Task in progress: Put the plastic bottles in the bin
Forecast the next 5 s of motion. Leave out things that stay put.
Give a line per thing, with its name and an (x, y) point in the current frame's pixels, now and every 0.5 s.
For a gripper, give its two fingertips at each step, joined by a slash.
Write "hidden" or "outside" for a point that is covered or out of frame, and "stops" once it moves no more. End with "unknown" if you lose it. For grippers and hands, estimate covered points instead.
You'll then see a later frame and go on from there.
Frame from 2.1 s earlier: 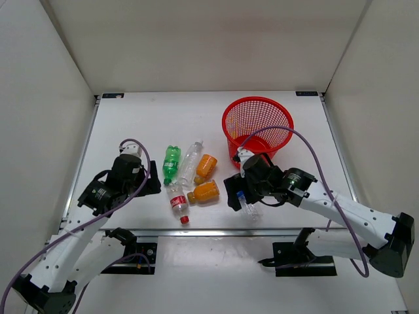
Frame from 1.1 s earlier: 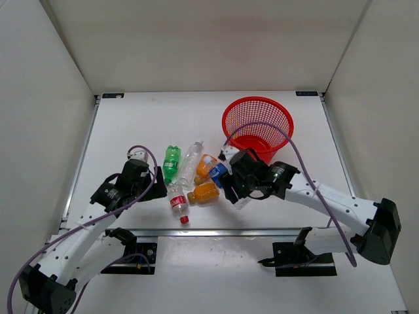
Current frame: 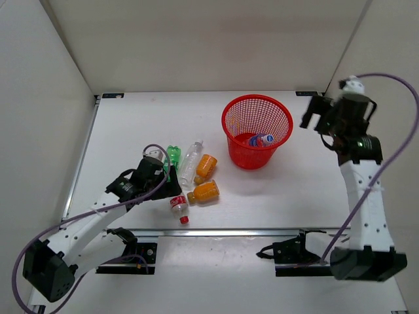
red-label clear bottle: (178, 202) (176, 201) (188, 174) (234, 119) (247, 131) (240, 133) stops
orange juice bottle: (204, 192) (204, 192) (204, 192) (204, 192) (204, 192) (204, 192) (204, 192) (203, 193) (199, 190) (240, 132) (261, 121)
robot's left gripper: (160, 194)/(180, 190) (165, 204)/(184, 201) (169, 183)/(185, 181) (235, 106)/(251, 109) (234, 115)/(255, 120) (150, 179)/(172, 177) (134, 187)/(157, 182) (133, 188)/(156, 184) (135, 185)/(157, 181) (143, 180)/(165, 178) (165, 169)/(186, 170)
robot's right gripper: (303, 117)/(332, 123) (309, 178)/(332, 193) (306, 176)/(327, 192) (299, 172)/(320, 186) (299, 175)/(323, 188) (252, 152)/(280, 147) (197, 205)/(207, 183) (202, 209)/(207, 186) (205, 207)/(209, 192) (240, 115)/(256, 108) (257, 119)/(283, 114)

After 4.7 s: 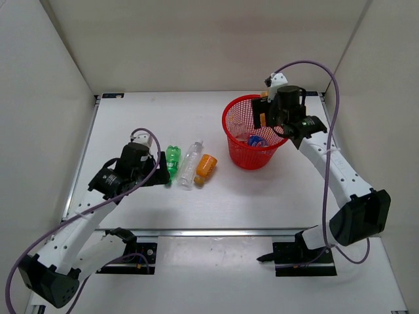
orange juice bottle: (264, 111) (259, 127) (261, 128) stops
orange juice bottle: (206, 168) (206, 168) (207, 170) (208, 174) (204, 147) (238, 129) (248, 137) hidden (245, 140) hidden hidden
clear unlabelled bottle: (191, 164) (191, 164) (191, 164) (189, 165) (187, 165) (187, 165) (187, 165) (187, 165) hidden hidden (196, 122)
robot's left gripper: (147, 177)/(169, 175) (181, 164)/(201, 168) (201, 162)/(219, 169) (201, 164)/(218, 172) (197, 149)/(213, 154) (235, 89)/(254, 94) (222, 116)/(244, 123) (137, 182)/(159, 177) (135, 194)/(156, 188) (134, 193)/(155, 187) (138, 184)/(159, 178)
robot's right gripper: (254, 118)/(278, 112) (292, 123)/(319, 128) (307, 157)/(332, 168) (305, 164)/(330, 176) (300, 175)/(323, 189) (291, 174)/(314, 185) (305, 149)/(333, 157) (186, 151)/(209, 139) (175, 161)/(196, 153) (190, 166)/(204, 162) (188, 130)/(202, 126)

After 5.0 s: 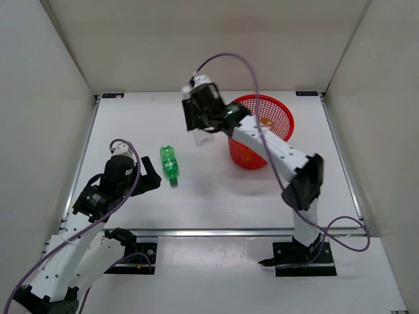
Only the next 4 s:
clear unlabelled bottle: (196, 118) (247, 119) stops
green soda bottle: (170, 165) (170, 165) (170, 165) (170, 163) (179, 157) (223, 134) (264, 123) (270, 128) (268, 127)
robot's left gripper: (138, 184)/(160, 178) (146, 176)/(166, 170) (155, 171)/(174, 166) (158, 160)/(177, 154) (169, 148)/(183, 145) (229, 97)/(244, 98) (248, 112)/(268, 116) (143, 138)/(166, 135) (133, 175)/(155, 170)
robot's right gripper: (190, 123)/(205, 119) (245, 110)/(264, 109) (287, 115)/(315, 122) (315, 163)/(340, 177) (310, 181)/(333, 196) (307, 177)/(330, 192) (307, 177)/(330, 191) (304, 177)/(329, 189) (293, 180)/(319, 188)

